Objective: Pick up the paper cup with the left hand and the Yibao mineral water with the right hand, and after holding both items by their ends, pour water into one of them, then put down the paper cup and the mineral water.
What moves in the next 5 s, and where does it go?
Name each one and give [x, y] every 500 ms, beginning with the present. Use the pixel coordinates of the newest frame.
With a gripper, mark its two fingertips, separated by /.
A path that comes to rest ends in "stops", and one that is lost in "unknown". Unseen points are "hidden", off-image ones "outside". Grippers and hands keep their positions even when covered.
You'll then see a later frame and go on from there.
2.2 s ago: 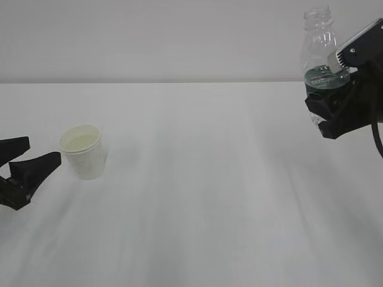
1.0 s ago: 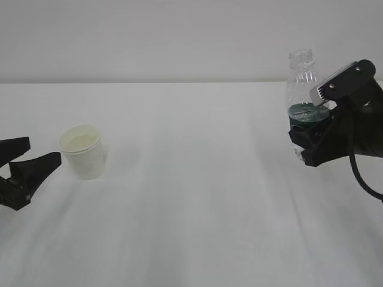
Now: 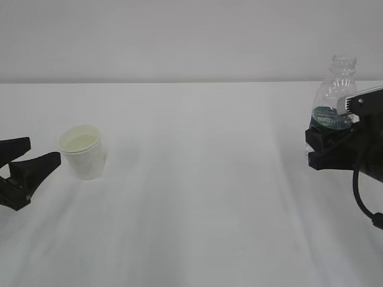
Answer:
clear water bottle with green label: [332, 109] [346, 111] [341, 120] [333, 129] [328, 136] [325, 137] [320, 140] [316, 133] [314, 135] [310, 138] [309, 139]
robot's right gripper: [310, 135]/[332, 128] [320, 133]/[344, 129] [314, 144]/[337, 140] [307, 158]/[329, 154] [306, 160]/[327, 156] [303, 158]/[325, 155] [300, 160]/[321, 156] [297, 152]/[318, 148] [296, 153]/[316, 149] [288, 155]/[313, 149] [284, 156]/[314, 149]

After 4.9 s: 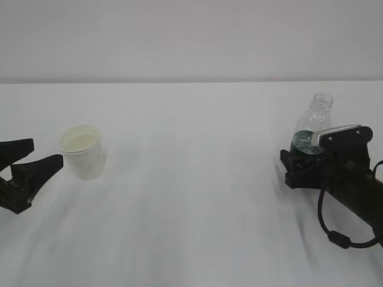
robot's left gripper: [34, 146]/[58, 158] [35, 146]/[58, 158] [35, 146]/[58, 158] [28, 133]/[52, 144] [25, 131]/[50, 140] [15, 114]/[40, 124] outside/[17, 108] outside outside outside outside
robot's right gripper: [284, 156]/[314, 149] [284, 159]/[314, 152] [289, 149]/[320, 142] [294, 144]/[324, 138] [298, 139]/[329, 133] [304, 133]/[336, 127] [311, 129]/[345, 123] [319, 115]/[355, 108] [321, 100]/[357, 94] [322, 70]/[359, 63] [321, 56]/[359, 48]

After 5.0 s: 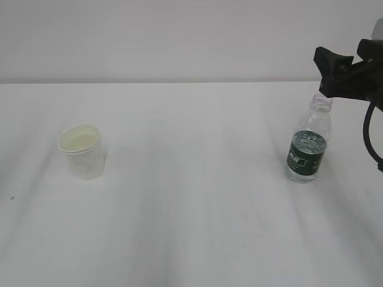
robot's right gripper: [321, 56]/[359, 48] [321, 42]/[359, 35] [329, 2]/outside outside outside outside outside outside outside stops

